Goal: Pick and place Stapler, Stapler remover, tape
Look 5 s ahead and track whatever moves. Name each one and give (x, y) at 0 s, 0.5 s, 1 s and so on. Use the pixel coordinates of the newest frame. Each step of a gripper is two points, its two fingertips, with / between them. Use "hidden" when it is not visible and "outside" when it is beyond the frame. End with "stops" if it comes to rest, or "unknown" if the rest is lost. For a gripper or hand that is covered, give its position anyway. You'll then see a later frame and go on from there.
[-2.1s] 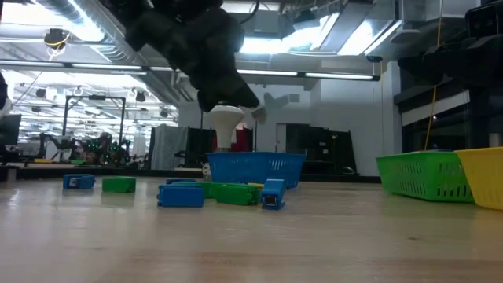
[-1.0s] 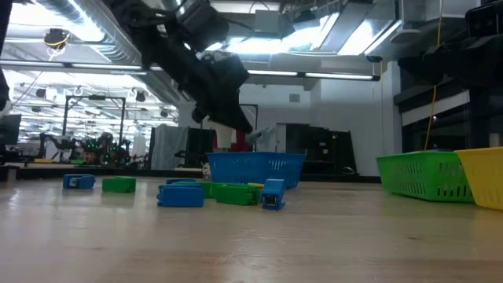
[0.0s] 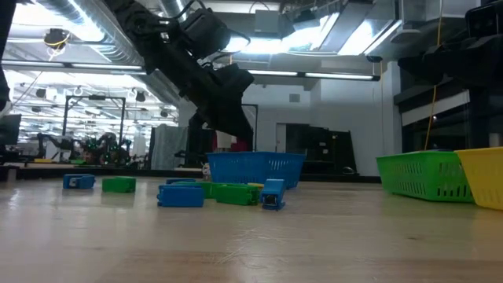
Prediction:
robot's left gripper: (246, 137)/(250, 135) (253, 134)/(257, 131) (258, 130)/(262, 127) (239, 135)/(242, 126) (147, 129)/(147, 111) (62, 122)/(40, 104) outside outside outside outside outside

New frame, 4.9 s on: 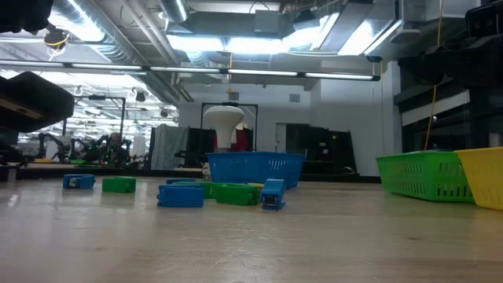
cream T-shaped plastic piece: hidden hidden (123, 187) (141, 186) (141, 187) (141, 187) (141, 187) (141, 187) (145, 187) (163, 174) (203, 140)
blue mini stapler: (181, 196) (181, 196) (186, 196) (197, 196) (198, 196) (198, 196) (198, 196) (198, 196) (201, 196) stops
robot's left gripper: outside outside (143, 172)/(142, 172) (156, 176)/(153, 175) (152, 146)/(146, 143) (148, 155)/(145, 152) (143, 167)/(142, 164) (144, 183)/(142, 181) (148, 183)/(148, 182) (158, 163)/(158, 163) (230, 86)/(230, 86)

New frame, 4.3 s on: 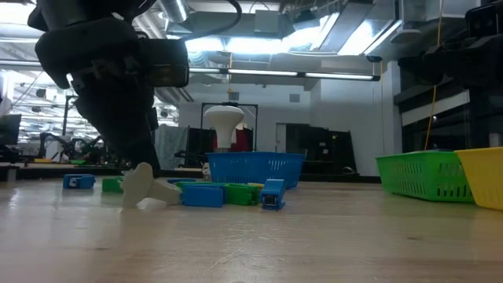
cream T-shaped plastic piece: (148, 187) (187, 154) (226, 121) (266, 87) hidden hidden hidden hidden hidden hidden hidden
robot's left gripper: (155, 178)/(155, 178) (199, 109)/(199, 109) (258, 74)/(258, 74) (260, 86)/(260, 86) (254, 122)/(255, 122) (252, 137)/(253, 136) (240, 129)/(242, 127) (169, 114)/(169, 114) (121, 121)/(121, 121) (81, 147)/(81, 147) (68, 186)/(68, 186)

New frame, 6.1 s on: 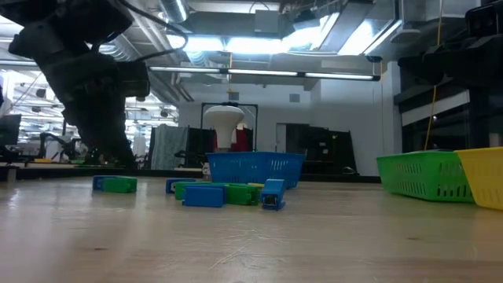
blue mini stapler: (108, 183) (106, 183) (105, 183) (104, 183) (104, 183) (112, 185) (146, 190) (180, 195) (193, 197) stops
green mini stapler: (120, 185) (120, 185) (120, 185) (120, 185) (120, 185) (130, 186) (161, 192) (191, 199) (203, 201) stops
blue mini stapler: (204, 196) (204, 196) (204, 196) (204, 196) (204, 196) (204, 196) (219, 197) (234, 199) (240, 200) stops
blue mini stapler: (181, 186) (181, 186) (181, 186) (181, 186) (181, 186) (181, 186) (187, 186) (194, 186) (196, 186) (216, 188) (243, 191)
green mini stapler: (193, 190) (193, 190) (193, 190) (193, 190) (193, 190) (193, 190) (210, 191) (226, 192) (233, 192) (238, 193) (258, 198)
green mini stapler: (237, 194) (237, 194) (237, 194) (237, 194) (237, 194) (237, 194) (249, 195) (261, 196) (266, 197) (266, 197) (291, 200)
blue mini stapler: (273, 194) (273, 194) (273, 194) (273, 194) (273, 194) (273, 194) (279, 194) (286, 195) (288, 195) (288, 195) (308, 195)
yellow mini stapler: (256, 190) (256, 190) (256, 190) (256, 190) (256, 190) (256, 190) (262, 191) (269, 191) (271, 191) (271, 191) (287, 192)
robot's left gripper: (132, 164)/(132, 164) (129, 170)/(129, 170) (118, 159)/(118, 159) (120, 159)/(120, 159) (97, 186)/(97, 186) (118, 190)/(118, 190) (177, 201)/(177, 201) (229, 205)/(229, 204) (198, 169)/(198, 169) (205, 191)/(205, 191) (262, 201)/(262, 201)

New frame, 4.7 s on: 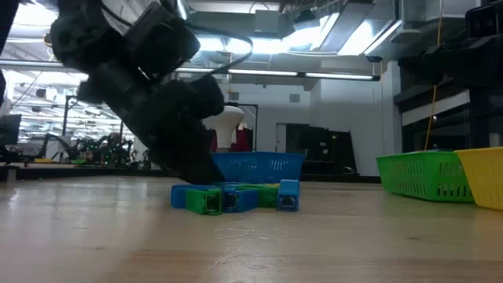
blue mini stapler: (193, 197) (193, 197) (190, 197) (200, 196) (229, 196) (253, 196) stops
green mini stapler: (203, 201) (203, 201) (197, 202) (198, 203) (210, 204) (219, 205) stops
blue mini stapler: (240, 200) (241, 205) (241, 205) (247, 206) (262, 208) (273, 209) stops
blue mini stapler: (229, 189) (252, 192) (244, 190) (243, 188) (255, 188) (265, 189) stops
green mini stapler: (242, 194) (269, 200) (271, 200) (273, 200) (278, 200) stops
green mini stapler: (266, 197) (308, 202) (310, 203) (312, 203) (314, 203) stops
blue mini stapler: (288, 195) (321, 196) (323, 196) stops
yellow mini stapler: (271, 191) (298, 193) (299, 193) stops
robot's left gripper: (226, 198)/(226, 198) (277, 196)/(277, 196) (210, 184)/(210, 184) (138, 211)/(137, 211) (235, 214)/(235, 214) (258, 204)/(258, 204) (204, 164)/(203, 164) (162, 124)/(162, 124) (138, 103)/(138, 103) (130, 99)/(130, 99) (125, 89)/(125, 89)

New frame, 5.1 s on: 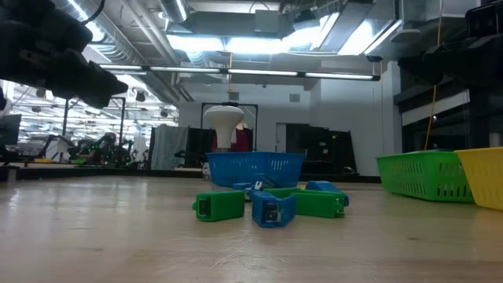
green plastic basket: (431, 176) (431, 176) (431, 176) (431, 176) (431, 176) (431, 176) (431, 176) (431, 176) (431, 176) (412, 175) (402, 174)
robot's right gripper: (423, 51)/(399, 54) (423, 51)/(399, 54) (423, 51)/(399, 54) (429, 36)/(402, 47) (432, 18)/(403, 47) (390, 38)/(382, 62) (367, 65)/(371, 84) (420, 103)/(420, 113) (461, 138)/(461, 138) (442, 163)/(442, 163) (402, 158)/(402, 158)

